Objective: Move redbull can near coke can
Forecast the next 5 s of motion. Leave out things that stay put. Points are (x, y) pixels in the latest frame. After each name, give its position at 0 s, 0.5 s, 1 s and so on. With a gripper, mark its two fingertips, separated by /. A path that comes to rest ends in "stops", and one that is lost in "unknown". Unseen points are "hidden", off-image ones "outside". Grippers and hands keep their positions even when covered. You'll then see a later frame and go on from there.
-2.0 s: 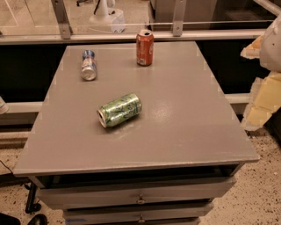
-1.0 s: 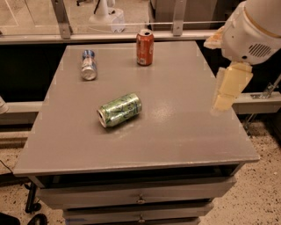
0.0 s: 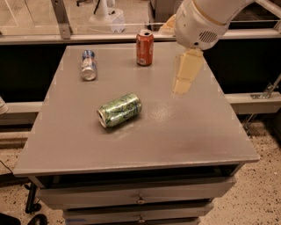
robot gripper: (158, 32)/(176, 97) (146, 25)/(171, 88) (125, 22)/(158, 82) (100, 23)/(142, 77) (78, 32)/(128, 74) (65, 38)/(120, 75) (58, 44)/(113, 75) (58, 47)/(113, 70) (63, 50)/(115, 65) (73, 58)/(109, 66) (84, 65)/(103, 68)

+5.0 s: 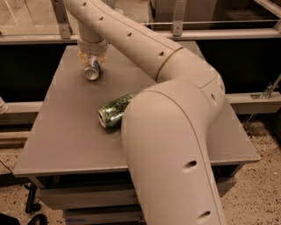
silver and blue Red Bull can: (94, 65) (94, 61) (94, 51) (101, 39) (119, 27) (139, 22) (141, 24) (152, 29) (155, 37) (157, 44) (162, 47)
robot gripper: (84, 65)/(103, 68) (84, 62)/(104, 65) (83, 53)/(105, 59) (91, 39)/(111, 51) (109, 23)/(129, 41) (129, 16)/(146, 36) (131, 17)/(148, 37) (142, 24)/(160, 41) (146, 32)/(163, 47) (149, 39)/(164, 54) (154, 42)/(169, 56)

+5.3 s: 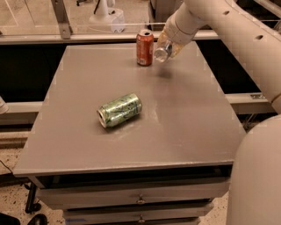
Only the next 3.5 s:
silver and blue Red Bull can: (165, 49) (156, 52) (147, 55) (141, 58) (144, 59) (144, 59) (143, 58) (145, 59)
red Coke can: (145, 48) (135, 47) (124, 46) (117, 46) stops
robot gripper: (157, 44)/(172, 58) (147, 41)/(172, 62) (137, 38)/(173, 67) (131, 36)/(173, 69) (132, 32)/(173, 67) (135, 22)/(175, 62) (146, 11)/(185, 53) (160, 3)/(197, 45)

